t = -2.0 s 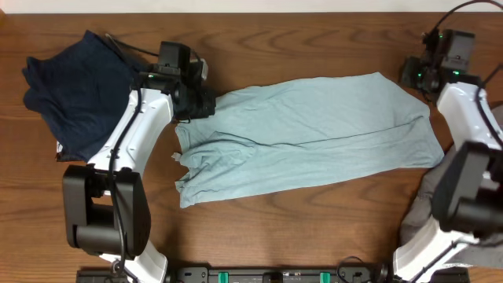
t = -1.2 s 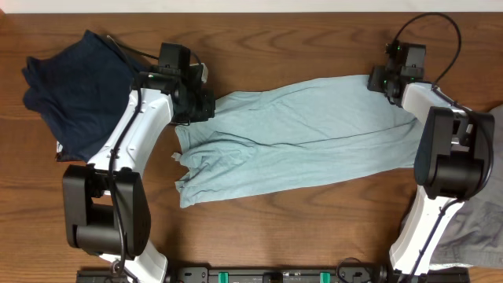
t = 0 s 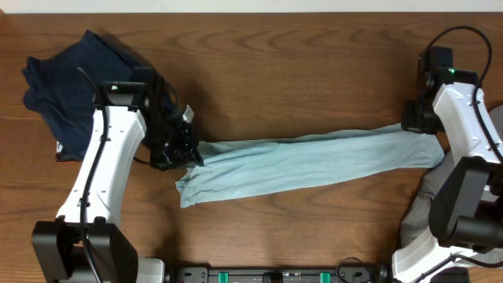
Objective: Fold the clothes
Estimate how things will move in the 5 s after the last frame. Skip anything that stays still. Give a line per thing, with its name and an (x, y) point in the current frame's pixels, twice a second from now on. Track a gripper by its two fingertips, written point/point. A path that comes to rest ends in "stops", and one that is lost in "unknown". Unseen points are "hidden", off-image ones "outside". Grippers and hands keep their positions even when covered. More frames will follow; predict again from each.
light blue shirt: (305, 163) (303, 162) (303, 162) (303, 162) (303, 162) (286, 163) (275, 164) (268, 165) (268, 165) (259, 162) (236, 155)
robot's left gripper: (202, 165)/(202, 164) (193, 158)/(214, 152) (192, 148)/(213, 143) (192, 143)/(213, 138) (191, 142)/(212, 137) (189, 141)/(210, 137) (189, 141)/(210, 137) (188, 143)/(210, 139) (181, 161)/(209, 156) (199, 173)/(212, 170) (189, 157)/(190, 157)
robot's right gripper: (425, 131)/(425, 131) (427, 135)/(431, 135) (425, 142)/(441, 146) (414, 138)/(437, 145) (424, 143)/(424, 143) (384, 128)/(384, 128) (305, 145)/(306, 145) (278, 152)/(297, 146) (331, 131)/(359, 130) (336, 133)/(364, 132) (341, 133)/(369, 133)

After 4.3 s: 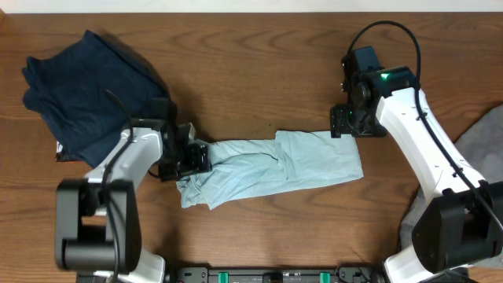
light blue shirt: (268, 165) (245, 158) (222, 150) (255, 153) (264, 153) (271, 153) (271, 157) (282, 156) (295, 148) (296, 147) (285, 137)
robot's left gripper: (186, 176)/(212, 171) (209, 174)/(209, 173) (164, 138)/(165, 138) (250, 129)/(251, 129) (284, 150)/(296, 152) (254, 116)/(271, 116) (229, 122)/(243, 120) (227, 163)/(237, 162) (232, 136)/(252, 135) (256, 105)/(279, 109) (300, 139)/(304, 140)
robot's right gripper: (336, 132)/(364, 132) (337, 133)/(365, 133) (358, 132)/(386, 134) (362, 134)/(390, 136) (361, 134)/(390, 136) (334, 133)/(358, 133) (281, 160)/(296, 156) (309, 168)/(324, 165) (323, 135)/(352, 131) (334, 132)/(376, 127) (336, 140)/(378, 135)

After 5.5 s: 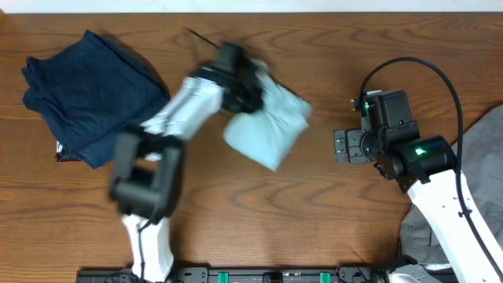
light blue shirt: (268, 119) (200, 106) (132, 93) (102, 86) (98, 86) (95, 87) (91, 89) (89, 90) (89, 90) (87, 89) (83, 86)
robot's left gripper: (254, 98)/(255, 98) (99, 60)/(100, 59) (43, 83)/(72, 60) (121, 67)/(153, 55) (130, 68)/(167, 61) (129, 60)/(162, 57) (49, 79)/(76, 59) (49, 84)/(76, 61) (29, 61)/(61, 38) (130, 105)/(168, 95) (127, 143)/(169, 134)
robot's right gripper: (338, 140)/(381, 135) (341, 139)/(384, 135) (341, 139)/(384, 135) (371, 117)/(411, 127) (376, 126)/(416, 136) (376, 128)/(415, 138) (376, 128)/(415, 138) (375, 128)/(415, 138) (373, 125)/(412, 135) (375, 114)/(415, 121) (378, 145)/(420, 153)

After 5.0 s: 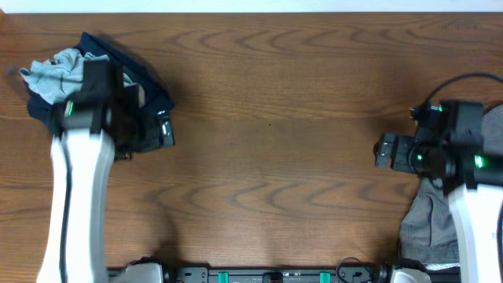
robot's left gripper: (129, 144)/(170, 135) (118, 184)/(165, 179) (125, 214)/(170, 208) (127, 218)/(171, 212) (127, 218)/(171, 212) (127, 218)/(171, 212) (127, 218)/(171, 212) (125, 209)/(170, 203) (133, 183)/(174, 179) (134, 162)/(174, 159) (134, 162)/(174, 159)
robot's right gripper: (377, 146)/(418, 154) (387, 178)/(433, 186) (383, 193)/(427, 202) (382, 167)/(430, 167) (369, 156)/(414, 153) stops

